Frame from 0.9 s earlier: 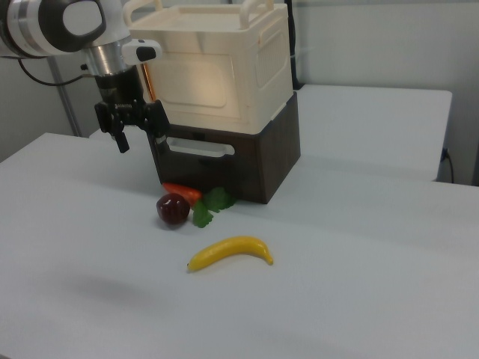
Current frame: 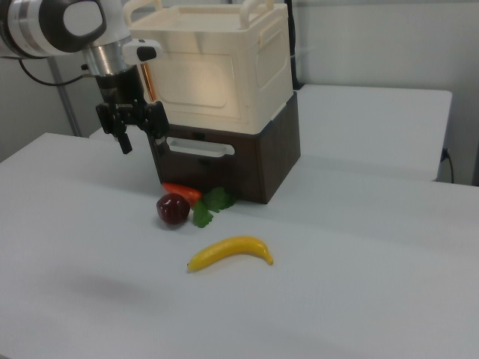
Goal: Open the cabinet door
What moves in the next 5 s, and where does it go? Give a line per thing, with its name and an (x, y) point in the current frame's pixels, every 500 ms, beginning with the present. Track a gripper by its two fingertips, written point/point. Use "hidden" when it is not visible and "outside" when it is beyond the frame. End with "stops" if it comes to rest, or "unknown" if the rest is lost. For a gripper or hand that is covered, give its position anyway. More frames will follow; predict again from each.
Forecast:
cream cabinet door with copper handle: (190, 85) (190, 85) (190, 85) (190, 85) (190, 85) (190, 85) (189, 85) (187, 87) (184, 88) (183, 91) (187, 99)
gripper: (160, 154)/(130, 152) (149, 162)/(144, 161) (165, 127)/(135, 125) (148, 84)/(119, 84) (160, 80)/(133, 81) (156, 81)/(144, 82) (150, 79)/(146, 79) (142, 86)/(136, 86) (133, 80)/(110, 77) (130, 48)/(104, 44) (137, 61)/(112, 57)

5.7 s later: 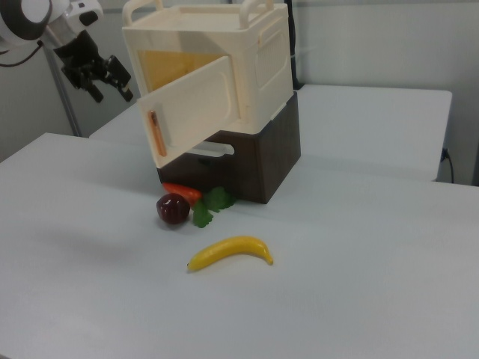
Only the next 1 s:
cream cabinet door with copper handle: (192, 109) (212, 112) (229, 114)
gripper: (130, 100)/(103, 101) (151, 149)/(121, 145) (153, 165)/(123, 160)

